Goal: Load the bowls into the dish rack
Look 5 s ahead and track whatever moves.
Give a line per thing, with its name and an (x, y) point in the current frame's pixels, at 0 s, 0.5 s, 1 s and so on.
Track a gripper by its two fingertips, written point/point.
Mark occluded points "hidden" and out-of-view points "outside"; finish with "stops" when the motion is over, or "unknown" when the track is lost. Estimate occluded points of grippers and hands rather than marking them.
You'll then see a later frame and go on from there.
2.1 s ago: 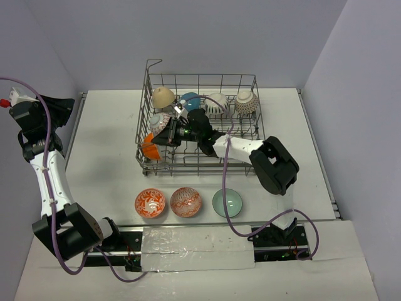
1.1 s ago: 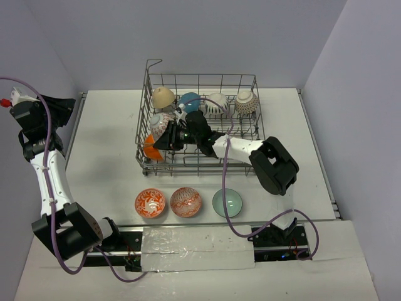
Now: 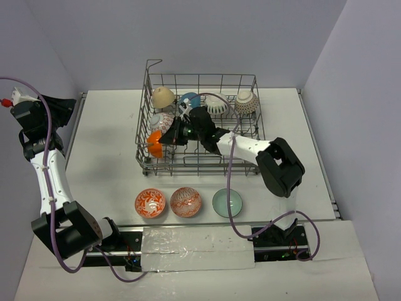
robot's right gripper: (160, 140)/(161, 140) (165, 142)/(165, 142) (169, 143)/(170, 144) (177, 148)/(180, 148) (178, 136)/(182, 135) (174, 138)/(177, 133) (171, 189)/(173, 182) (161, 205)/(163, 198) (156, 212)/(157, 205) (153, 217)/(154, 209) (151, 219)/(151, 211)

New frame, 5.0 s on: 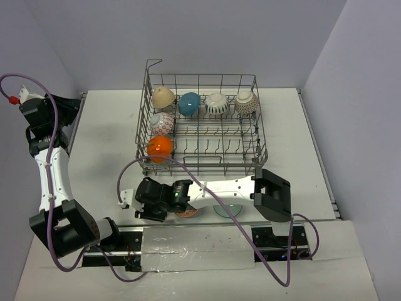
white bowl with orange floral pattern: hidden hidden hidden hidden hidden hidden hidden hidden (150, 174) (166, 142) (181, 125)
robot's left gripper: (76, 105)/(78, 100) (77, 105)/(80, 100) (77, 105)/(80, 100) (77, 105)/(80, 100) (77, 105)/(80, 100) (78, 105)/(80, 100) (78, 105)/(81, 100) (78, 105)/(81, 100) (83, 104)/(86, 100) (104, 101)/(108, 96) (111, 100)/(115, 96)
robot's right gripper: (151, 219)/(151, 211) (152, 221)/(153, 213) (152, 220)/(153, 213) (153, 218)/(154, 215) (153, 216)/(153, 214) (151, 215)/(152, 214) (149, 218)/(149, 217) (145, 214)/(145, 212) (149, 193)/(149, 192) (169, 145)/(169, 144) (175, 133)/(176, 132)

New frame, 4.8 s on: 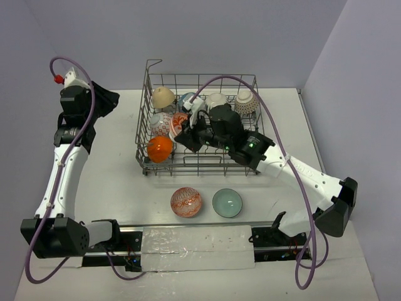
robot's left gripper: (112, 98)/(117, 94) (111, 108)/(116, 104) (112, 112)/(117, 108) (112, 111)/(117, 107) (113, 112)/(118, 108) stops
robot's right gripper: (175, 137)/(176, 136) (179, 127)/(179, 126) (178, 127)/(178, 127) (178, 124)/(179, 124) (181, 124)/(181, 124) (179, 124)/(179, 124) (178, 126)/(179, 126) (179, 126)/(179, 127) (180, 127)/(180, 127) (182, 129)/(183, 129) (186, 132)/(189, 132)

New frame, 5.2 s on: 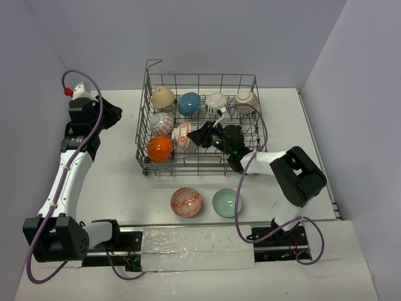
robot's left gripper: (115, 113)/(120, 109) (116, 113)/(121, 109) (116, 113)/(121, 109) (113, 111)/(119, 107) (113, 111)/(118, 107) (108, 111)/(113, 107) stops
robot's right gripper: (188, 133)/(191, 133) (191, 133)/(196, 133) (199, 124)/(206, 122) (179, 155)/(186, 147) (176, 192)/(181, 181) (173, 213)/(176, 202) (174, 218)/(177, 208) (174, 218)/(177, 208) (176, 212)/(177, 209) (175, 208)/(175, 208) (173, 210)/(173, 210)

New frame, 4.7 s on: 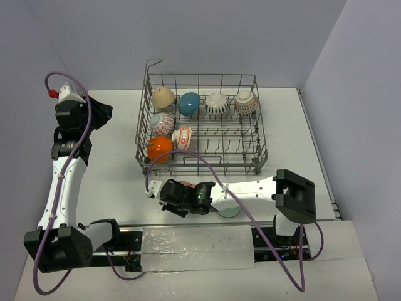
blue zigzag bowl with red patterned interior: (184, 196) hidden hidden (177, 172) (203, 128) (210, 121) (206, 125) (202, 126) (200, 127) stops
robot's left gripper: (105, 111)/(110, 107) (105, 111)/(110, 107) (106, 111)/(111, 107) (106, 111)/(112, 107) (108, 111)/(114, 107) (110, 111)/(115, 107) stops
robot's right gripper: (175, 208)/(175, 208) (172, 212)/(172, 212) (172, 211)/(172, 211) (176, 187)/(176, 187) (197, 138)/(197, 138) (208, 121)/(208, 121) (205, 125)/(205, 125) stops

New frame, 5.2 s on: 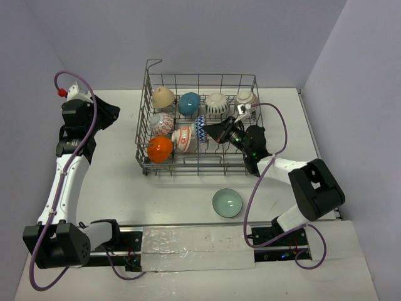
blue zigzag bowl with red patterned interior: (200, 129) (200, 127) (201, 128) (204, 132) (206, 136) stops
robot's right gripper: (204, 126)/(204, 126) (205, 125)/(205, 125) (206, 127)/(206, 127) (207, 130)/(209, 130) (206, 136)/(212, 136) (203, 137)/(212, 137) (209, 130)/(221, 129) (217, 124)/(231, 117) (206, 146)/(219, 134) (198, 190)/(206, 177) (208, 211)/(218, 199)

